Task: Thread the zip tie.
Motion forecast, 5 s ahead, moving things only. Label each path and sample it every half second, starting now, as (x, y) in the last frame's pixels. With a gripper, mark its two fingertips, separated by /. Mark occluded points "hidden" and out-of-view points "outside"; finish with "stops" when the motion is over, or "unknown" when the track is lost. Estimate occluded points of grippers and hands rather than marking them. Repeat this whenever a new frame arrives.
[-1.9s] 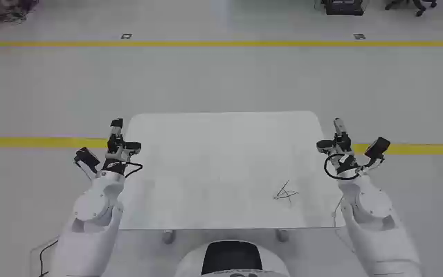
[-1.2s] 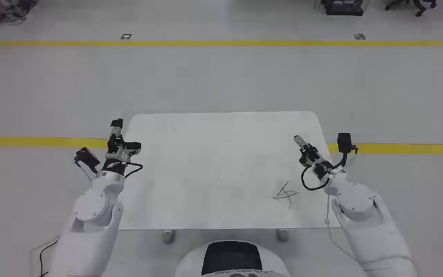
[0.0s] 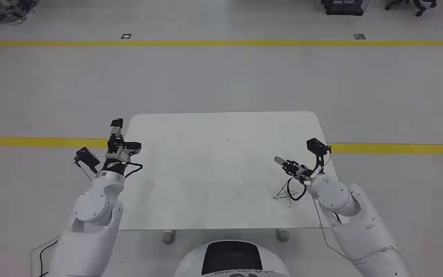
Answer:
robot's right gripper: (274, 157)/(298, 171) (273, 163)/(301, 173) (271, 166)/(302, 172) (271, 171)/(304, 174) (268, 180)/(302, 180) (267, 188)/(301, 184) (266, 188)/(300, 185) (267, 187)/(301, 186) (267, 187)/(300, 184) (267, 187)/(300, 185) (267, 191)/(298, 186)

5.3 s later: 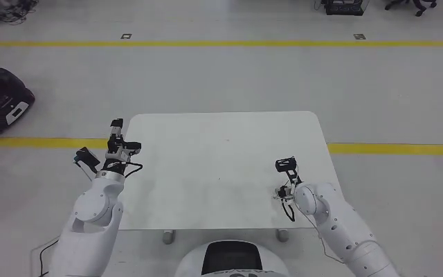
robot's right gripper: (273, 191)/(296, 187) (278, 191)/(295, 187) (276, 190)/(290, 187) (272, 189)/(288, 188) (274, 191)/(288, 191) (274, 190)/(287, 189) (274, 189)/(285, 189) (279, 189)/(279, 189) (280, 187)/(280, 187) (277, 183)/(278, 183) (275, 181)/(275, 181)

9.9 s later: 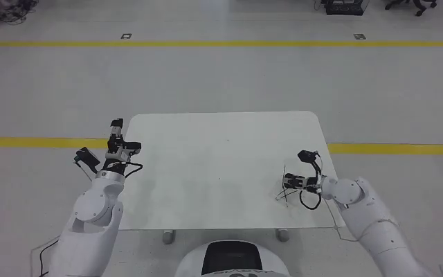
black zip tie: (283, 181) (283, 180) (282, 178) (279, 179) (276, 180) (276, 182) (273, 185) (269, 188) (266, 191) stops
robot's left gripper: (134, 144)/(118, 120) (134, 144)/(118, 120) (134, 144)/(118, 120) (134, 144)/(118, 120) (134, 144)/(118, 120) (134, 144)/(118, 120) (134, 144)/(118, 120) (153, 152)/(140, 126) (157, 152)/(151, 128) (190, 158)/(190, 133) (207, 161)/(213, 136)
robot's right gripper: (282, 180)/(282, 180) (281, 177)/(281, 177) (281, 177)/(281, 177) (276, 180)/(276, 180) (274, 185)/(274, 185) (279, 188)/(279, 188) (272, 190)/(271, 190) (269, 192)/(269, 192) (266, 194)/(266, 194) stops

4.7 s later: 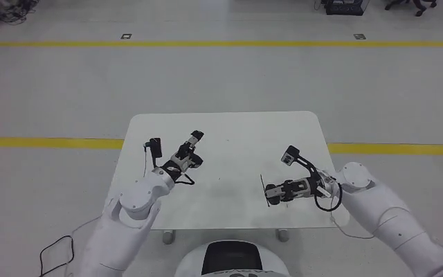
black zip tie: (265, 190) (264, 190) (263, 194) (261, 199) (258, 205) (256, 205) (255, 204) stops
robot's left gripper: (197, 158)/(199, 133) (207, 161)/(212, 136) (216, 165)/(222, 142) (234, 176)/(242, 153) (234, 183)/(242, 162) (232, 182)/(241, 163) (236, 187)/(247, 171) (244, 187)/(251, 180) (246, 187)/(251, 182) (247, 188)/(252, 184) (250, 188)/(251, 188)
robot's right gripper: (265, 195)/(265, 195) (265, 194)/(265, 194) (264, 196)/(264, 196) (263, 202)/(263, 202) (258, 209)/(258, 209) (257, 208)/(257, 208) stops

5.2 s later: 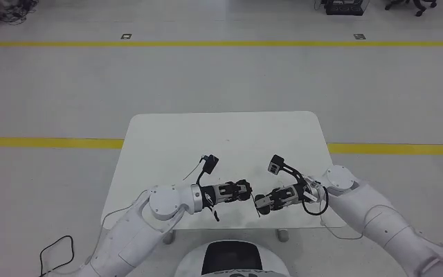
black zip tie: (254, 201) (252, 197) (244, 177) (240, 168) (236, 162) (235, 158) (240, 162) (241, 163) (243, 163) (247, 164) (244, 168)
robot's left gripper: (250, 188)/(250, 188) (246, 180)/(246, 180) (237, 168)/(237, 167) (231, 160)/(231, 159) (227, 156)/(227, 156) (226, 153)/(226, 152) (229, 156)/(230, 156) (230, 156)/(230, 156) (230, 156)/(230, 156) (224, 168)/(224, 145) (222, 172)/(218, 140)
robot's right gripper: (255, 205)/(255, 205) (261, 195)/(257, 207) (260, 185)/(256, 198) (254, 171)/(252, 182) (256, 165)/(253, 176) (258, 165)/(253, 174) (252, 164)/(249, 169) (250, 165)/(249, 167) (250, 165)/(250, 166) (258, 172)/(257, 172) (257, 172)/(257, 172)

